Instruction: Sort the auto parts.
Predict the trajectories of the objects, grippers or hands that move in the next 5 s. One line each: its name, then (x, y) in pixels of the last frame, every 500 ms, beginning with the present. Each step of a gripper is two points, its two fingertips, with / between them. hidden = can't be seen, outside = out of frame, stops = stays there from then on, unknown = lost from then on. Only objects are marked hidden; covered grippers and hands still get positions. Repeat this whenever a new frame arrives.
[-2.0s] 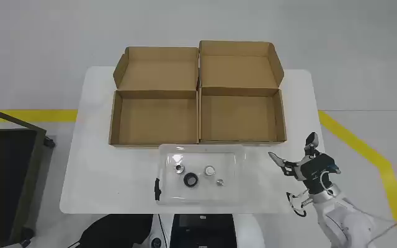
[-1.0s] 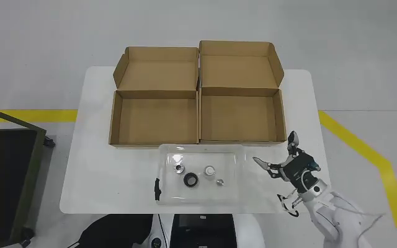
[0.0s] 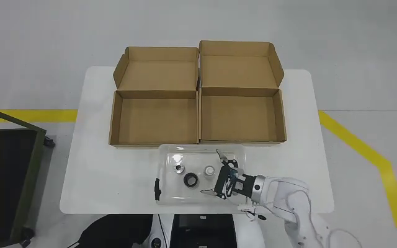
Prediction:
white plastic bottle: (210, 170) (210, 170) (210, 170) (212, 168) (203, 164) (202, 141) (221, 120) (222, 117) (219, 118) (215, 120) (215, 118)
robot's right gripper: (201, 194)/(215, 151) (203, 193)/(216, 153) (205, 176)/(209, 163) (206, 173)/(210, 161) (195, 169)/(200, 155) (197, 149)/(204, 133) (218, 123)/(227, 107) (211, 124)/(219, 109) (213, 122)/(222, 112) (209, 123)/(216, 115) (210, 119)/(217, 112)

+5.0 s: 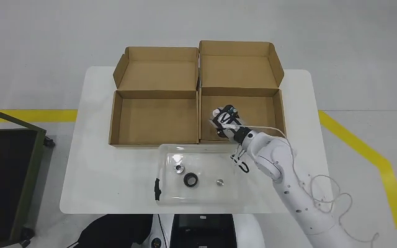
small silver-topped part: (220, 182) (220, 182) (220, 182) (220, 182) hidden hidden hidden hidden hidden hidden (193, 158)
robot's right gripper: (210, 119)/(217, 112) (208, 121)/(215, 114) (202, 130)/(224, 108) (203, 144)/(227, 109) (205, 188)/(219, 145) (217, 194)/(228, 152) (218, 191)/(224, 161) (219, 189)/(221, 168) (216, 181)/(216, 176) (207, 170)/(208, 165) (188, 161)/(190, 154)

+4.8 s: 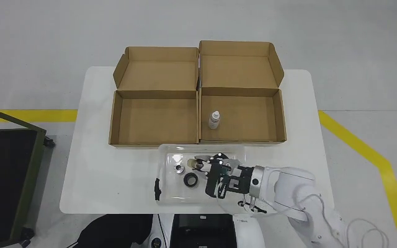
small silver-topped part: (195, 164) (189, 149) (194, 142) (211, 136) (228, 130) hidden hidden hidden hidden hidden (231, 123)
robot's right gripper: (193, 166)/(195, 160) (188, 151)/(191, 144) (194, 144)/(196, 137) (210, 140)/(213, 135) (229, 129)/(231, 125) (227, 126)/(230, 122) (227, 123)/(230, 120) (226, 127)/(233, 118) (222, 129)/(239, 107) (212, 150)/(231, 111) (196, 185)/(206, 140)

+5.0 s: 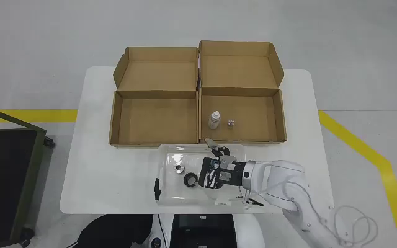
black cylindrical sleeve: (191, 180) (191, 180) (191, 180) (191, 180) (190, 179) (189, 179) (189, 175) (188, 167) (192, 145) (200, 126) (203, 120)
robot's right gripper: (196, 185)/(206, 140) (190, 197)/(197, 152) (190, 199)/(195, 157) (188, 200)/(193, 159) (187, 192)/(190, 166) (186, 187)/(188, 171) (186, 184)/(188, 167) (185, 176)/(188, 158) (183, 155)/(189, 135) (197, 132)/(206, 111) (196, 128)/(205, 108)

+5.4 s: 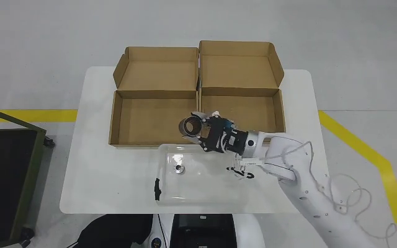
black cylindrical sleeve: (190, 126) (187, 126) (183, 126) (182, 127) (182, 128) stops
robot's right gripper: (184, 135)/(191, 116) (174, 140)/(179, 124) (176, 134)/(181, 119) (177, 133)/(183, 120) (179, 134)/(184, 121) (177, 136)/(183, 120) (169, 137)/(179, 107) (164, 162)/(173, 121) (167, 195)/(170, 150) (171, 194)/(175, 156) (174, 184)/(177, 155)

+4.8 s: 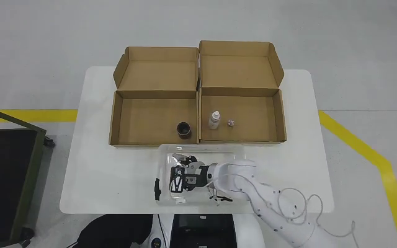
silver metal bushing: hidden hidden hidden (167, 160) (176, 138) (187, 112) (176, 113) (161, 116) (156, 122) hidden hidden
robot's right gripper: (173, 188)/(176, 154) (175, 179)/(178, 159) (174, 175)/(175, 164) (164, 169)/(167, 155) (165, 141)/(170, 125) (179, 117)/(188, 102) (168, 119)/(176, 104) (155, 121)/(161, 109) (151, 125)/(156, 114) (154, 131)/(158, 121) (157, 134)/(160, 124)

